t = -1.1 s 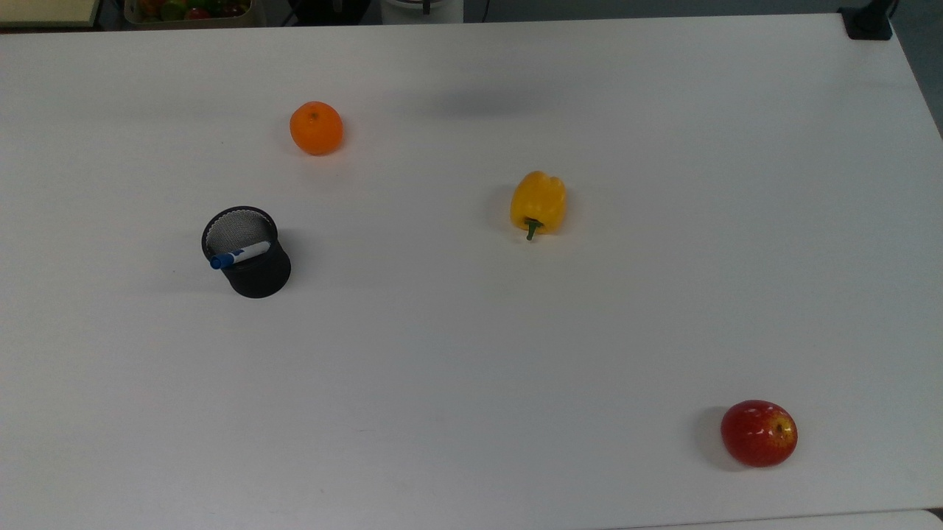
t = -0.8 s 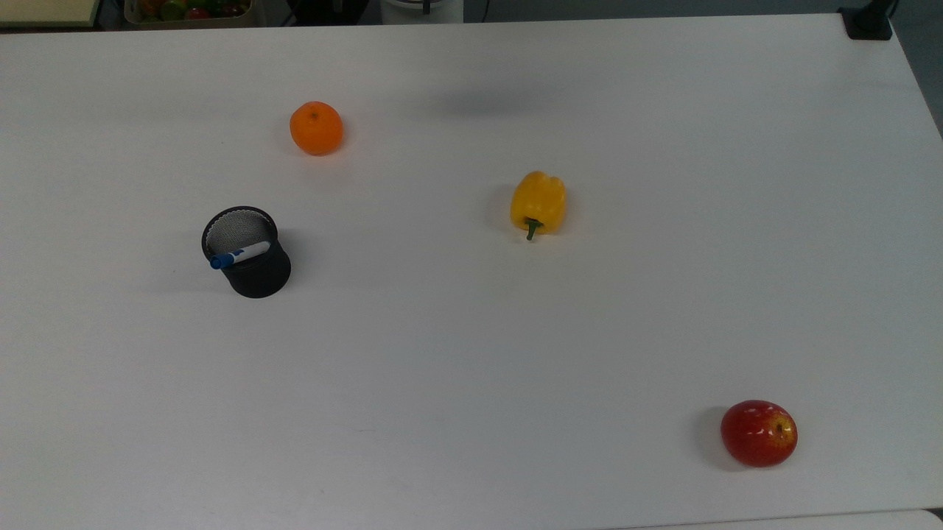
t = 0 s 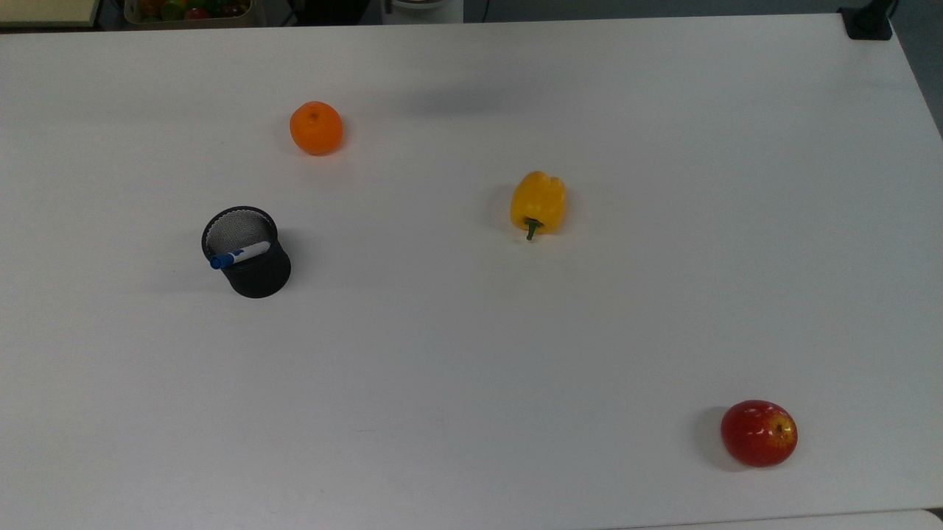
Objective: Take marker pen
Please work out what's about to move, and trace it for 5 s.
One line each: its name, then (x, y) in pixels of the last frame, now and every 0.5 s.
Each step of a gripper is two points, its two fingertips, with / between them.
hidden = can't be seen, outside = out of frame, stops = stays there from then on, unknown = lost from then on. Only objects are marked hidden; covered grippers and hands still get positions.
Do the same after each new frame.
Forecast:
white marker with blue cap: (242, 255) (242, 255) (242, 255) (242, 255) (242, 255) (242, 255) (241, 255) (236, 255) (213, 237) (200, 208) (278, 175)
gripper: (302, 6)/(383, 9) (213, 33)/(294, 42) (162, 112)/(242, 128) (163, 188)/(238, 208) (174, 231)/(235, 253) (187, 254)/(229, 268) (199, 261)/(229, 271) (208, 267)/(222, 271) (196, 262)/(210, 266) (152, 207)/(167, 212) (262, 187)/(277, 190)

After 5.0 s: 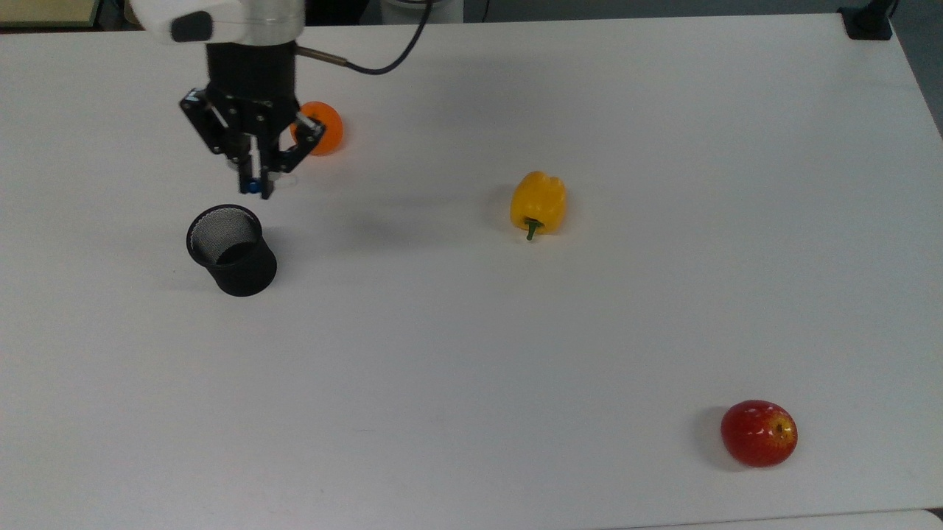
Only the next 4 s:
white marker with blue cap: (268, 180) (396, 118) (446, 103) (463, 143) (461, 168) (465, 192) (459, 190) stops
gripper: (248, 190)/(263, 194) (390, 138)/(404, 139) (436, 131)/(449, 131) (452, 177)/(465, 177) (452, 182)/(467, 182) (429, 178)/(490, 179) (419, 156)/(490, 157) (352, 42)/(432, 46) (329, 5)/(411, 10)

